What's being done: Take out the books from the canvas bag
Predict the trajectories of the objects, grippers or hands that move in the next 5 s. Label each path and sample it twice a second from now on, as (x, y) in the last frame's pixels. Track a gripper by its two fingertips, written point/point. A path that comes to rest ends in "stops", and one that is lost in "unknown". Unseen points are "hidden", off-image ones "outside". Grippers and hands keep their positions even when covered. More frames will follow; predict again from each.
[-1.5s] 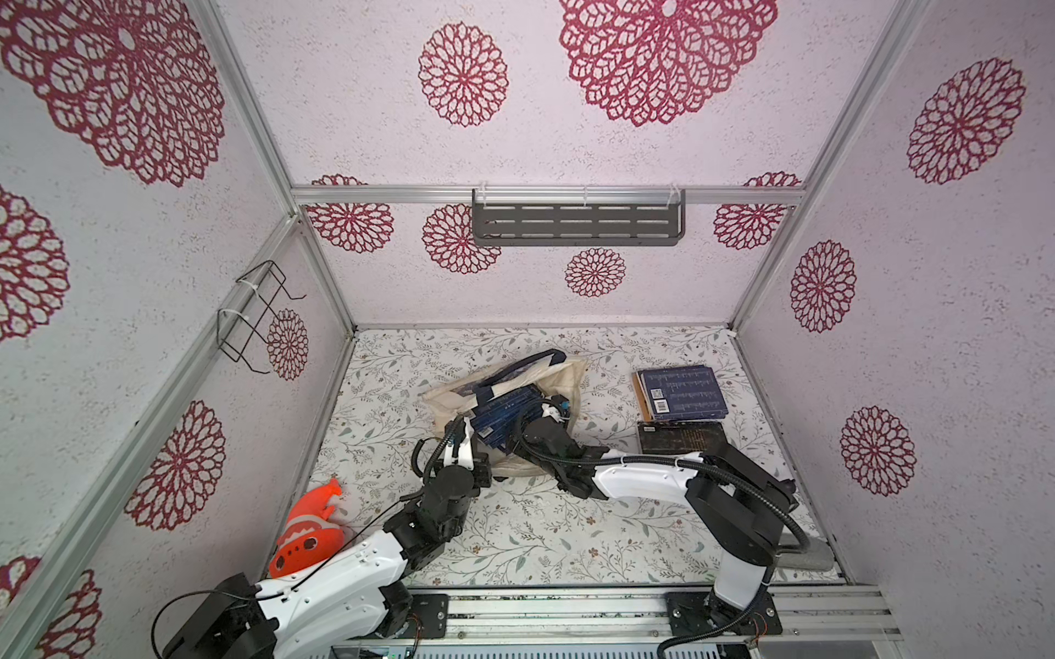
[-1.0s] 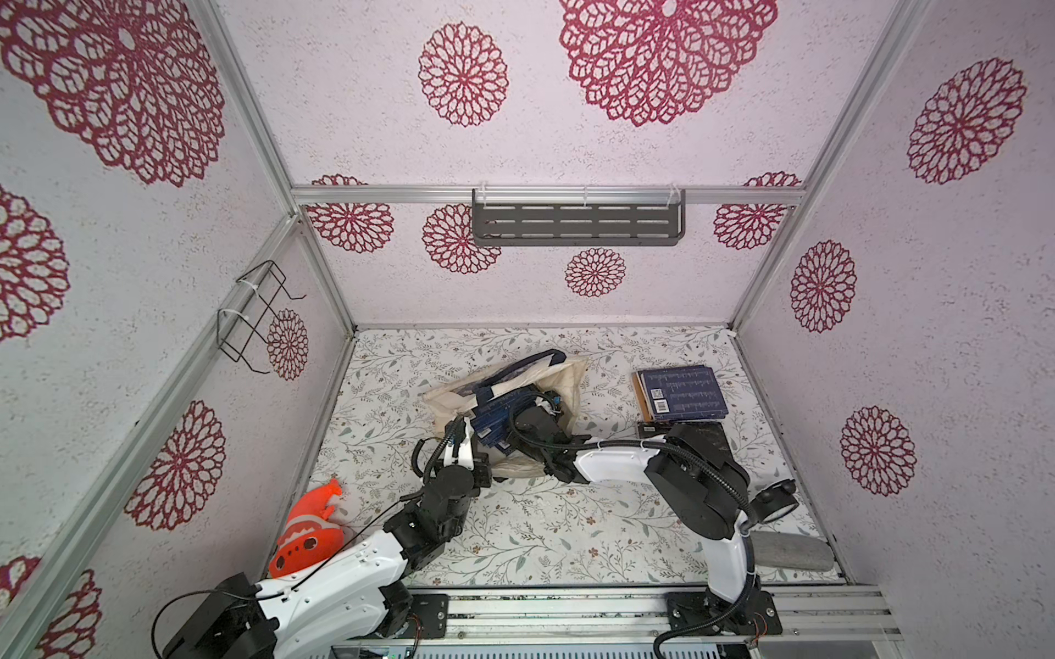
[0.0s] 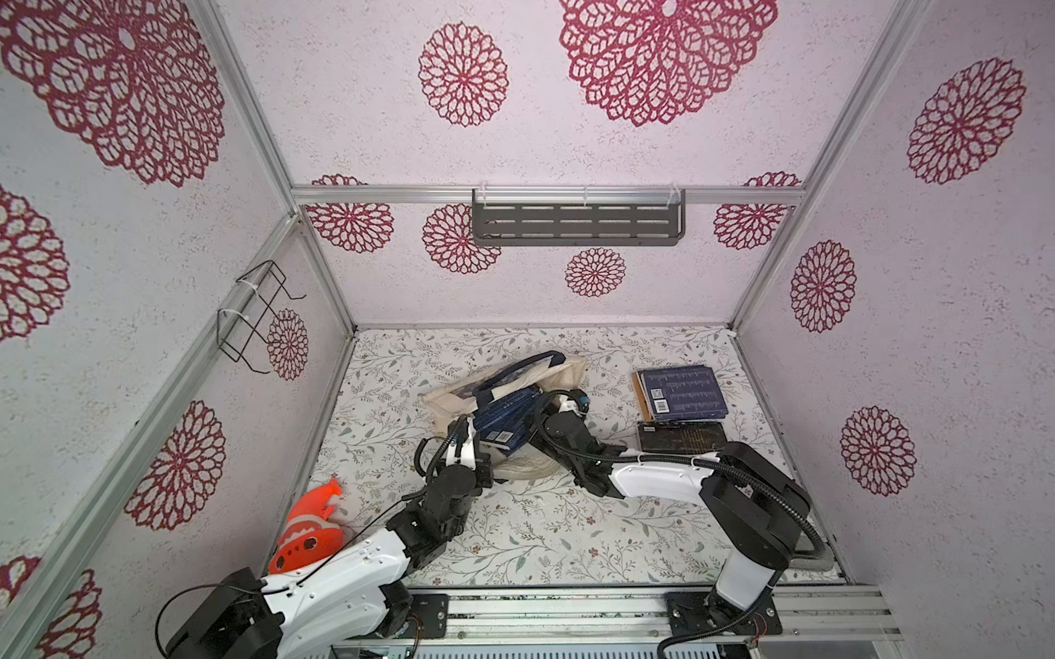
dark blue book: (511, 417) (516, 420) (521, 422) (552, 414) (605, 399) (691, 409) (695, 439) (692, 451) stops
robot's right gripper: (526, 419)/(533, 423) (521, 421)/(533, 430) (523, 428)/(525, 430) (547, 428)/(549, 430) (608, 409)/(611, 410) (689, 423)/(692, 426) (693, 449)/(695, 453) (690, 462)/(691, 466) (688, 460)/(689, 464) (681, 453)/(683, 468) (680, 445)/(686, 480)

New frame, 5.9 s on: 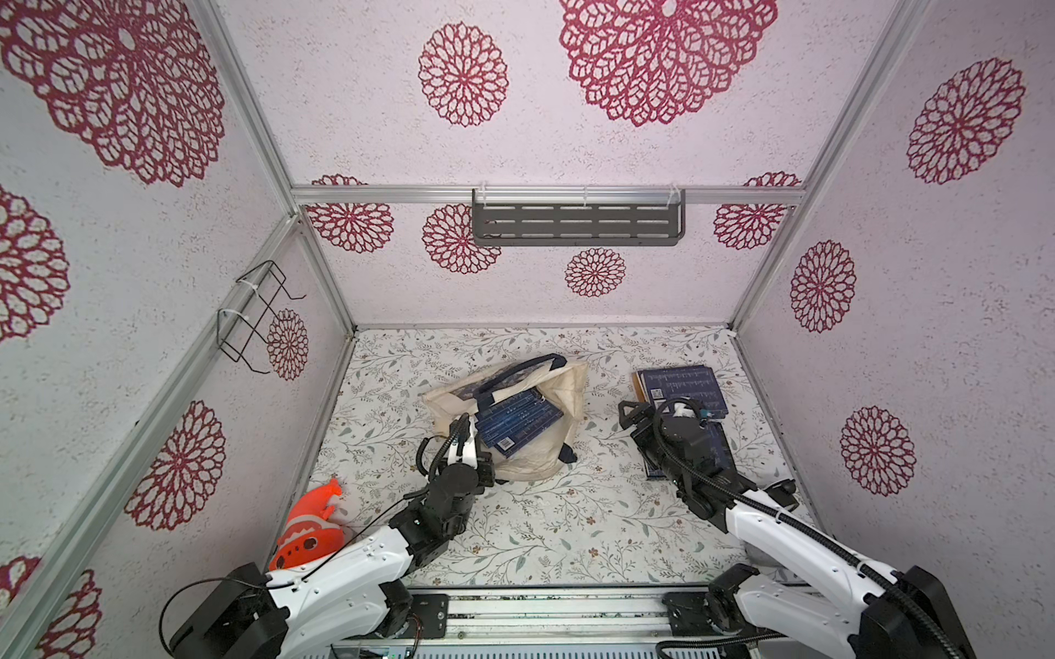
dark purple-navy book: (516, 420) (516, 420) (516, 421) (516, 422) (516, 422) (521, 426) (525, 426) (528, 431) (537, 436) (560, 427) (596, 411)
robot's right gripper: (622, 405)/(641, 434) (560, 413)/(578, 427) (527, 434)/(544, 443) (521, 435)/(536, 444) (524, 432)/(532, 437) (532, 431)/(535, 433) (545, 435)/(549, 437) (538, 436)/(547, 443) (540, 441)/(542, 443) (555, 426)/(558, 427) (592, 417)/(595, 418)

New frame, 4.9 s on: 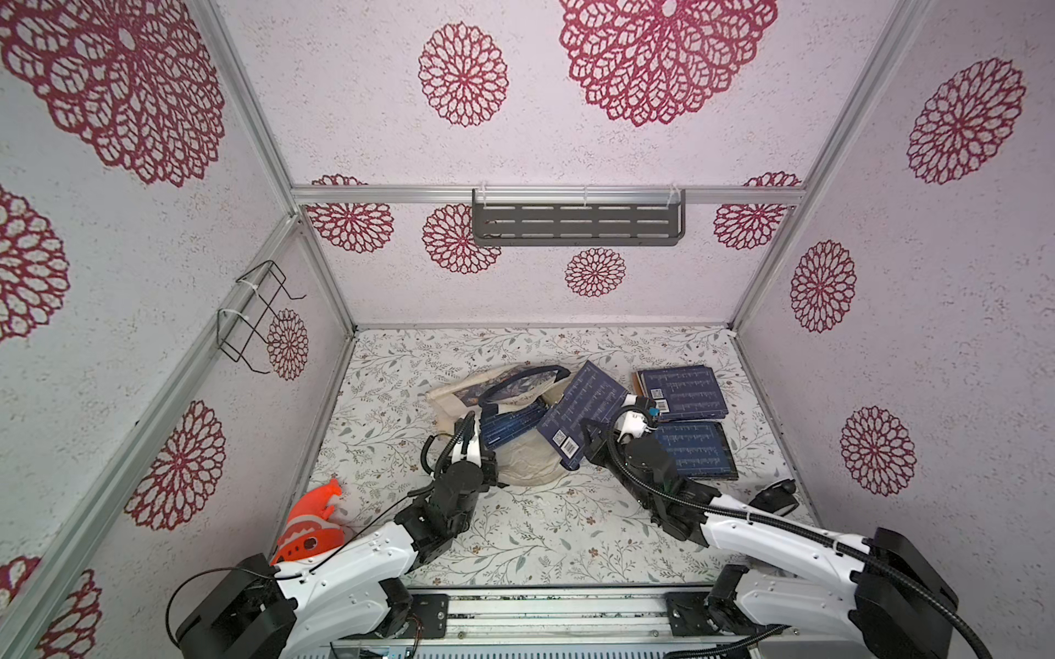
dark purple-navy book: (584, 414) (648, 400) (691, 410) (692, 433) (691, 445) stops
robot's right gripper: (582, 422)/(585, 423) (641, 411)/(643, 413) (684, 421)/(687, 423) (689, 441)/(692, 443) (688, 454)/(689, 457) (686, 458)/(687, 461) (687, 457)/(688, 465) (682, 447)/(687, 477) (678, 444)/(687, 483) (676, 444)/(687, 484) (677, 436)/(690, 475)

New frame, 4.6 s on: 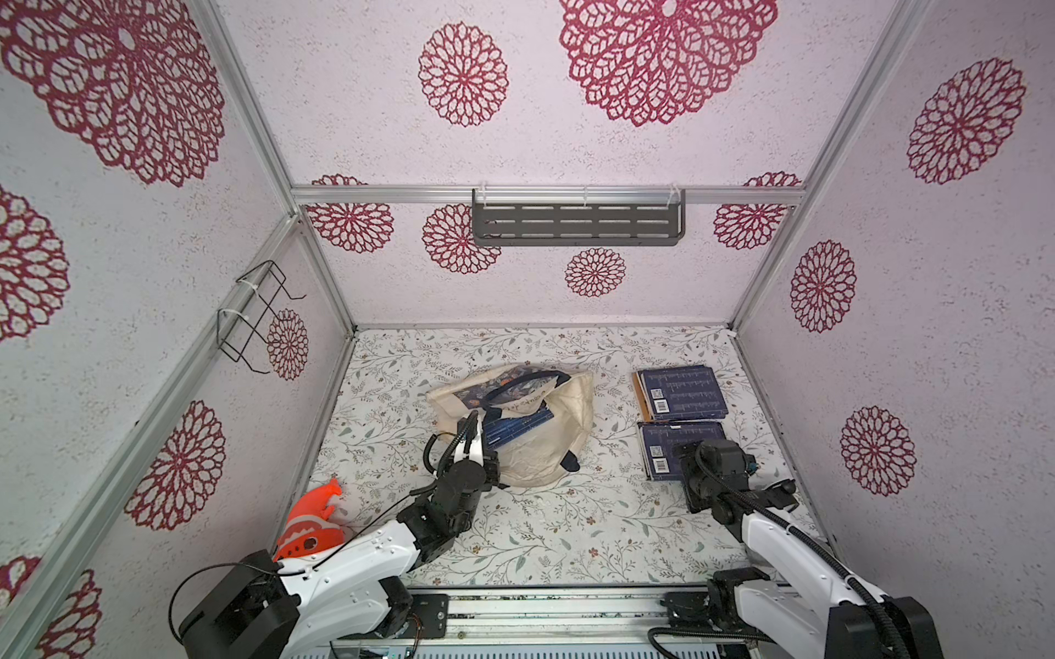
robot's right gripper: (676, 446)/(688, 486) (675, 431)/(689, 468) (611, 416)/(629, 437) (538, 425)/(558, 437) (512, 428)/(529, 438) (504, 419)/(520, 428) (507, 414)/(518, 420) (506, 401)/(516, 407) (501, 395)/(508, 399) (520, 406)/(524, 410) (524, 407)/(535, 415)

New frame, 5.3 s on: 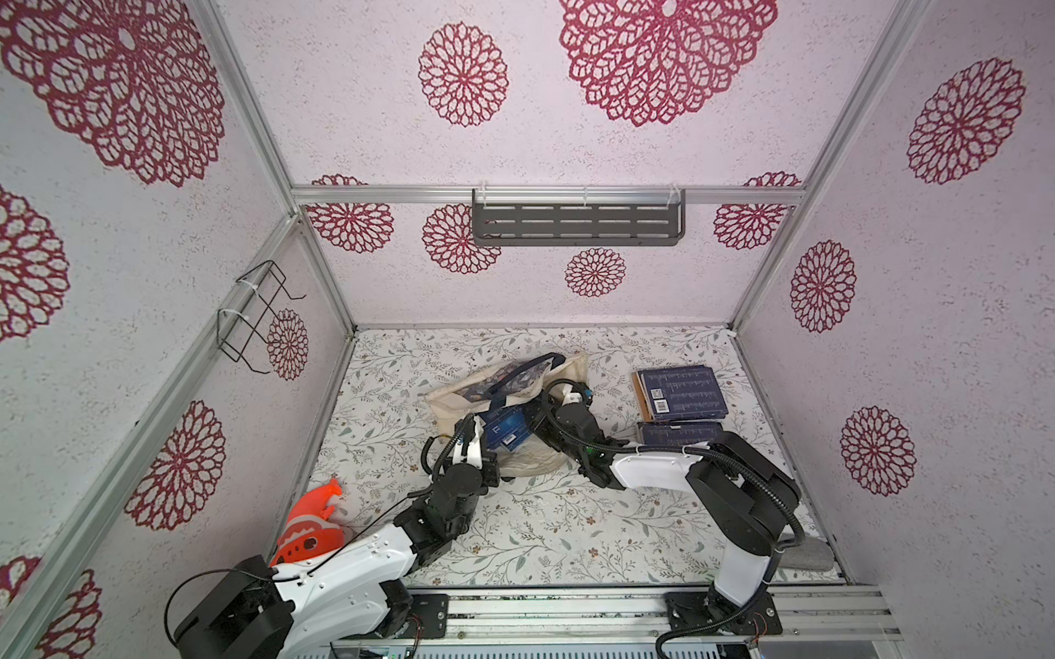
blue The Little Prince book: (518, 415) (518, 418) (518, 418) (519, 418) (520, 419) (521, 419) (523, 420) (524, 420) (530, 421) (561, 415) (617, 392)
robot's right gripper: (525, 407)/(534, 415) (518, 417)/(527, 426) (517, 415)/(521, 419) (520, 412)/(523, 415) (536, 417)/(538, 420) (531, 421)/(538, 429) (523, 414)/(528, 420) (527, 414)/(529, 416) (540, 415)/(543, 417) (562, 414)/(564, 415) (608, 405)/(611, 405)

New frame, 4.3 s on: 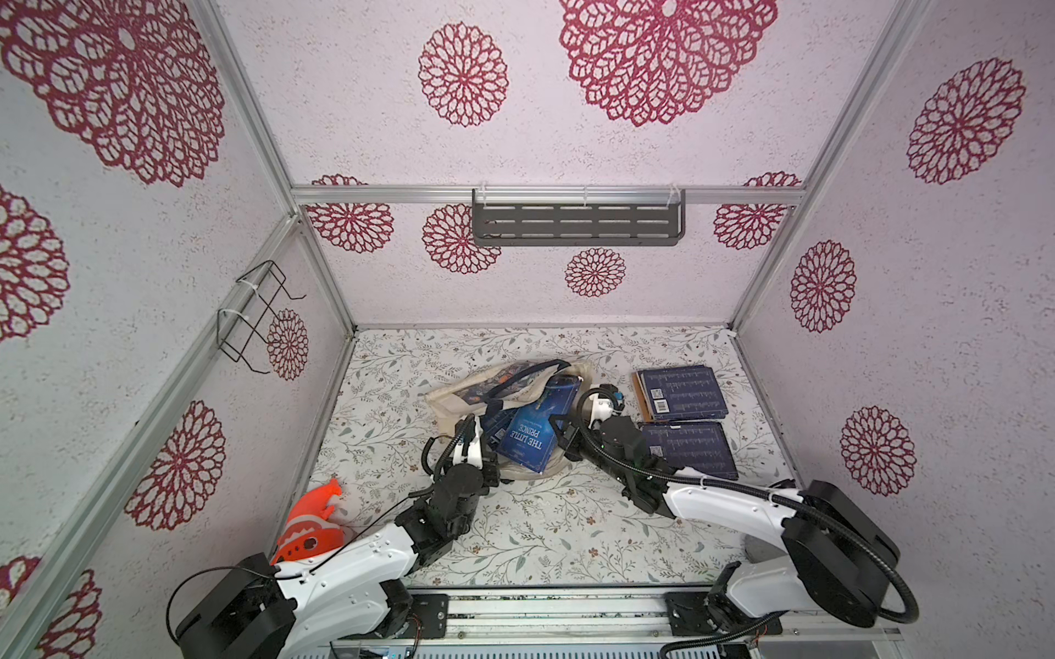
blue The Little Prince book: (539, 423) (595, 401) (651, 379) (692, 367) (696, 378) (688, 389) stops
robot's right gripper: (551, 418)/(553, 419) (584, 412)/(586, 412) (653, 393)/(656, 393) (696, 378)/(698, 381) (708, 380)/(709, 383) (701, 400)/(702, 403) (698, 404)/(699, 407) (695, 393)/(698, 417) stops

